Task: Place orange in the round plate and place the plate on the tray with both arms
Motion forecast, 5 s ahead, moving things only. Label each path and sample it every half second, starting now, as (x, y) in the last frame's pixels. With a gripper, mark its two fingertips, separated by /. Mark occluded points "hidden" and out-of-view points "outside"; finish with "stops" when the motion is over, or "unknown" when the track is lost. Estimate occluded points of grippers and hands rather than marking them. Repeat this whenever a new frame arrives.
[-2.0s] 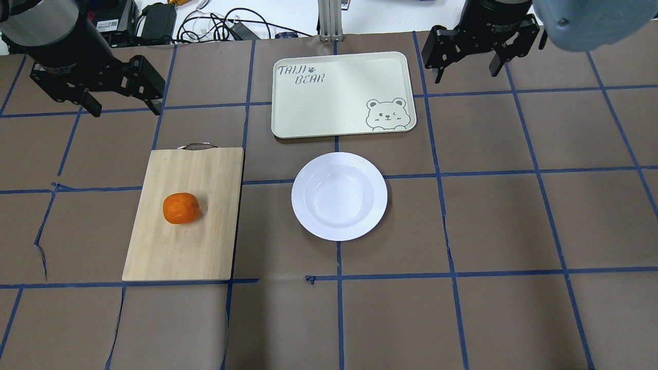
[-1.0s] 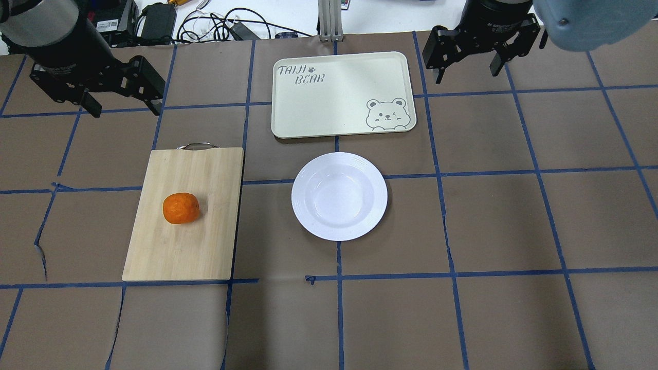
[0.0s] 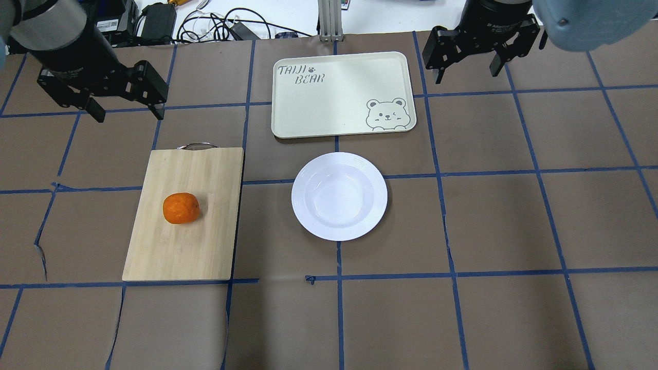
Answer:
orange: (181, 208) (181, 208) (181, 208) (181, 208) (181, 208) (181, 208) (181, 208) (181, 208) (180, 206) (178, 190) (227, 177)
robot's left gripper: (106, 118)/(160, 115) (99, 119)/(155, 116) (103, 127)/(155, 123) (120, 158)/(163, 153) (141, 183)/(179, 177) (156, 197)/(191, 191) (167, 200)/(201, 193) (168, 208)/(202, 201) (170, 209)/(200, 203) (168, 193)/(195, 186) (195, 154)/(223, 145)

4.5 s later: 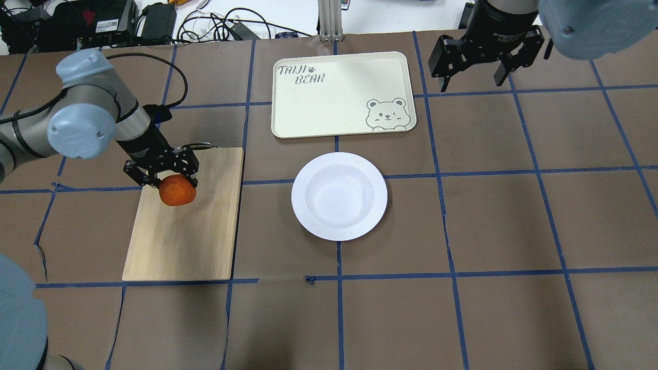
orange: (177, 190) (226, 177) (274, 164) (311, 165) (334, 181) (337, 183) (335, 179) stops
robot's left gripper: (169, 194)/(196, 187) (194, 155)/(222, 145) (254, 153)/(282, 144) (300, 166)/(326, 156) (319, 183)/(346, 173) (314, 173)/(349, 159) (268, 136)/(306, 122) (184, 98)/(229, 86) (135, 81)/(186, 68) (117, 89)/(168, 74) (126, 107)/(178, 93)
robot's right gripper: (444, 87)/(495, 82) (444, 87)/(495, 82) (444, 87)/(495, 82) (444, 88)/(495, 83) (444, 88)/(495, 83) (444, 88)/(495, 84) (434, 87)/(484, 84) (400, 115)/(442, 117) (377, 159)/(412, 166) (358, 181)/(392, 189) (357, 188)/(391, 194)

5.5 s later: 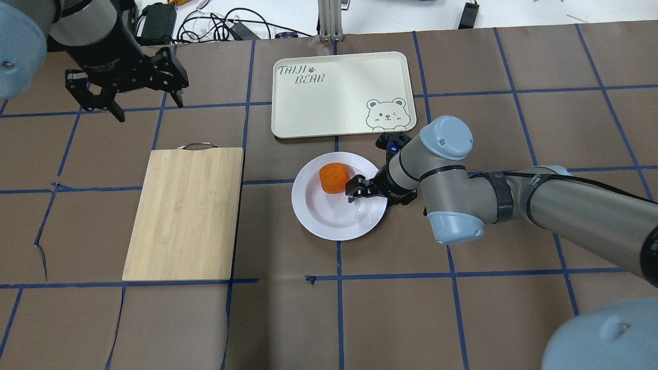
orange: (334, 178) (331, 179) (330, 179) (327, 166) (322, 136) (319, 101) (327, 77) stops
white round plate: (339, 196) (334, 197) (332, 196) (328, 184) (323, 153) (320, 116) (327, 90) stops
robot's right gripper: (354, 197)/(386, 203) (352, 201)/(377, 205) (359, 201)/(367, 202) (355, 189)/(358, 190) (351, 172)/(353, 173) (347, 110)/(349, 112) (347, 81)/(349, 82) (356, 91)/(359, 93) (364, 78)/(386, 89) (411, 56)/(451, 60) (445, 56)/(497, 54)

